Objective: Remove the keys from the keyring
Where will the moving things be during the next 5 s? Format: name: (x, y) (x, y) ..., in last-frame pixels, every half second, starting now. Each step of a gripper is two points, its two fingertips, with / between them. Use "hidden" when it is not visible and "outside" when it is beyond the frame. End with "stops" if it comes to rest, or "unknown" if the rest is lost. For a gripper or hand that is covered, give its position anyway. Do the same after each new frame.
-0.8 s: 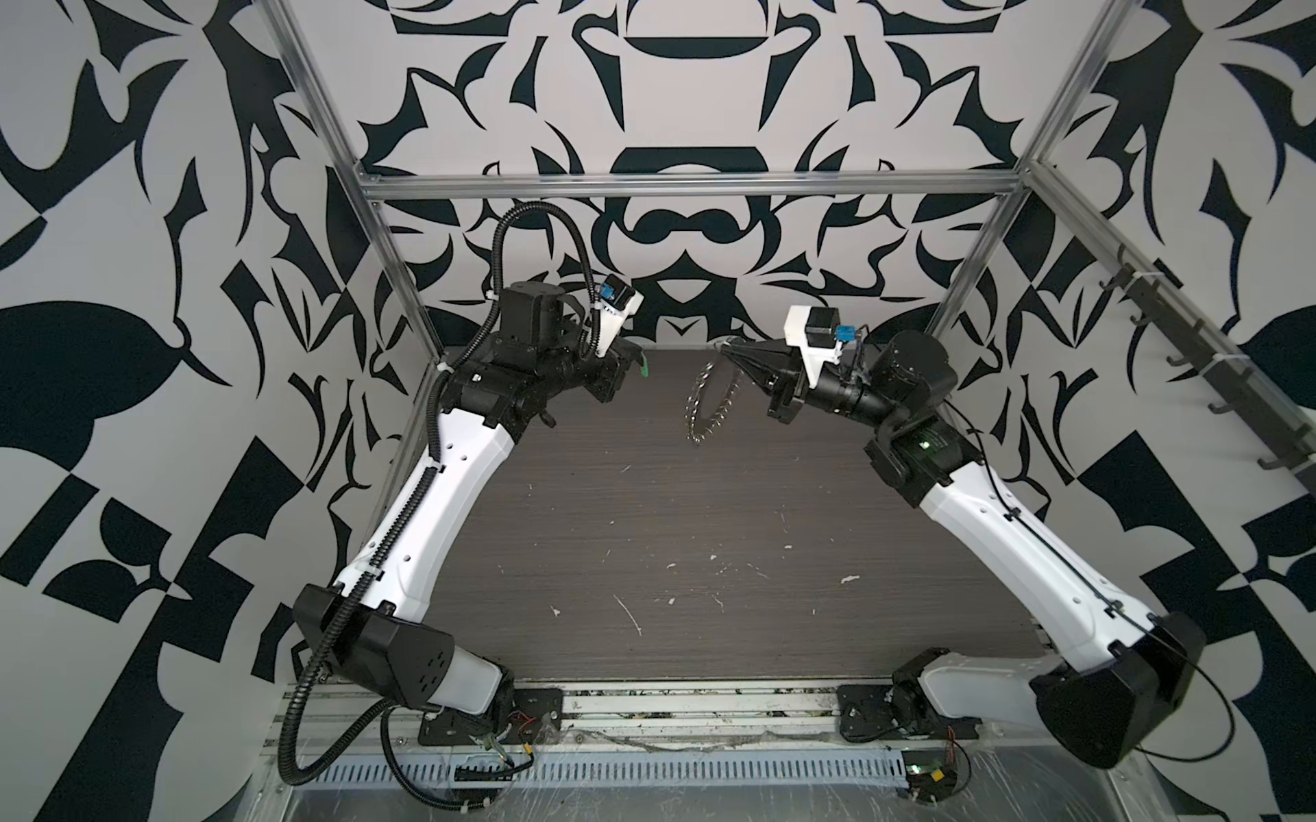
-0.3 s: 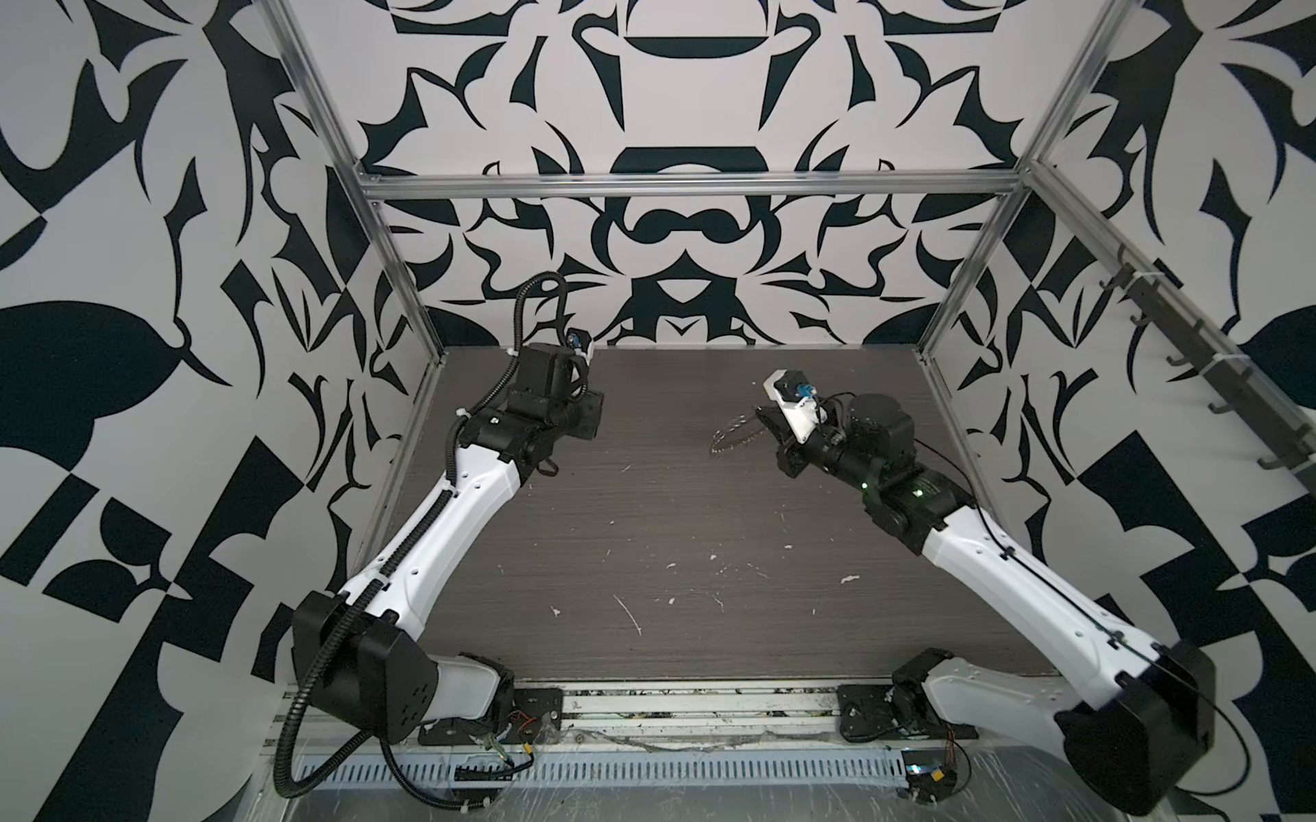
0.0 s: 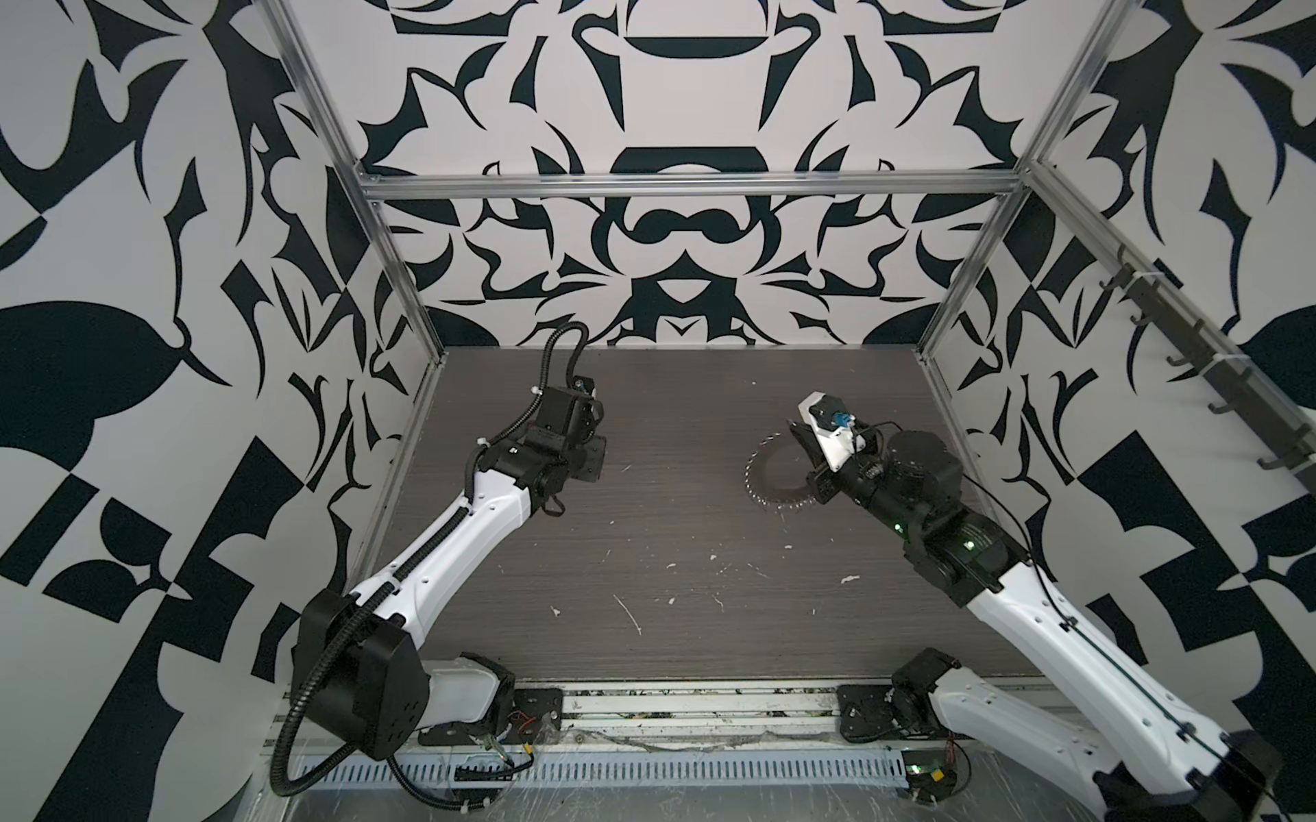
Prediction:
large metal keyring: (781, 469) (804, 483) (800, 479) (816, 510) (825, 526) (804, 524) (803, 514) (801, 506) stops
robot's left gripper: (583, 445)/(583, 445) (585, 500)/(585, 500) (602, 496)/(610, 498) (601, 445)/(627, 448) (599, 433)/(628, 437) (598, 434)/(629, 439) (590, 431)/(623, 436) (551, 415)/(605, 420) (479, 445)/(537, 440) (473, 460)/(528, 453) (458, 479)/(508, 466)
robot's right gripper: (794, 427)/(794, 427) (820, 457)/(820, 457) (821, 465)/(821, 465) (833, 479)/(833, 479) (843, 498)/(843, 498) (807, 485)/(807, 485) (784, 469)/(784, 468) (793, 447)/(842, 432) (835, 494)/(888, 493) (829, 474)/(880, 474) (830, 473)/(881, 473)

